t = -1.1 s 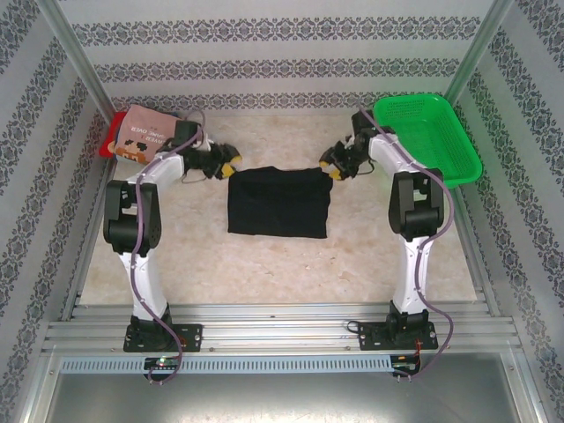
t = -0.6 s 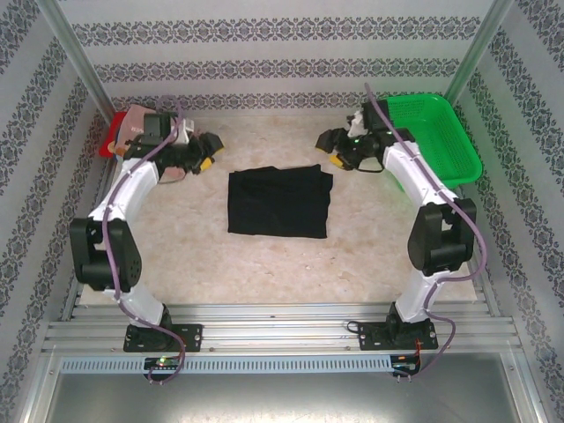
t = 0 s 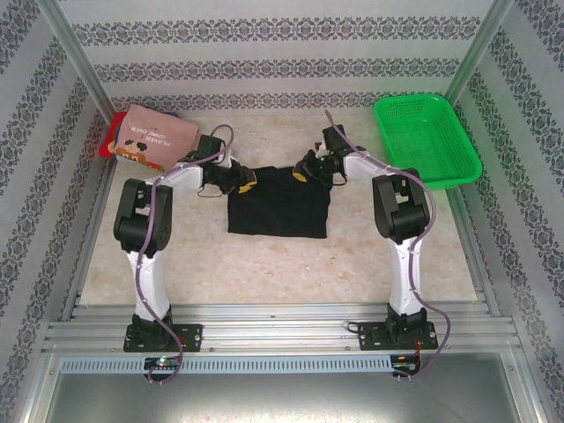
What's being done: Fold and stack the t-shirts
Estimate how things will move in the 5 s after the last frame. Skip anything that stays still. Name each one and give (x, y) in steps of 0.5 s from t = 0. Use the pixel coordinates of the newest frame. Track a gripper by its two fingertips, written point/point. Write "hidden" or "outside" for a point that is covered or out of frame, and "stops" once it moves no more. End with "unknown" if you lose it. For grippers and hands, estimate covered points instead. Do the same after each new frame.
black t-shirt: (279, 202) (279, 201) (278, 201) (278, 200) (277, 200) (273, 198) (251, 171) (217, 143) (198, 135) (181, 129) (172, 128)
robot's left gripper: (252, 185)/(256, 181) (250, 171)/(258, 162) (217, 180)/(234, 169) (222, 209)/(242, 198) (233, 204)/(252, 198) (239, 196)/(240, 196) (222, 151)/(223, 151) (194, 120)/(195, 120) (170, 114)/(172, 115) (156, 108)/(157, 108) (138, 109)/(140, 109)
robot's right gripper: (295, 173)/(296, 175) (300, 163)/(302, 166) (298, 141)/(313, 152) (300, 181)/(318, 192) (305, 177)/(323, 188) (313, 181)/(329, 192) (317, 183)/(335, 197) (312, 183)/(329, 195) (311, 186)/(329, 199) (306, 186)/(325, 200) (300, 184)/(320, 197)

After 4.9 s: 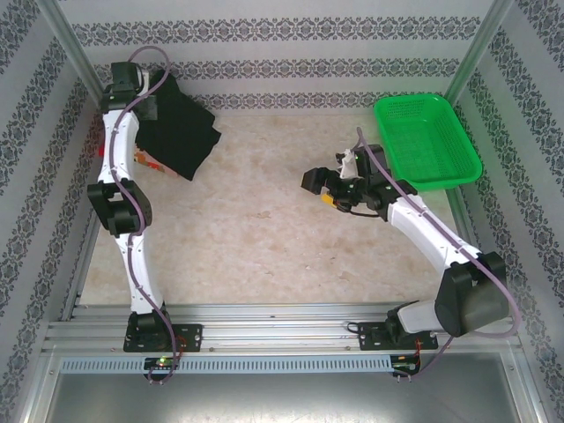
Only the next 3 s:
black t-shirt: (174, 127) (168, 130) (164, 134) stops
robot's left gripper: (141, 108)/(143, 108) (130, 116)/(132, 116) (98, 122)/(124, 110) (84, 85)/(112, 72) (127, 157)/(157, 147) (145, 226)/(173, 216) (150, 211)/(178, 204)
robot's right gripper: (301, 185)/(320, 198) (294, 180)/(314, 194) (280, 180)/(301, 193) (307, 178)/(329, 189) (371, 201)/(396, 216) (384, 219)/(414, 227) (374, 206)/(404, 211)

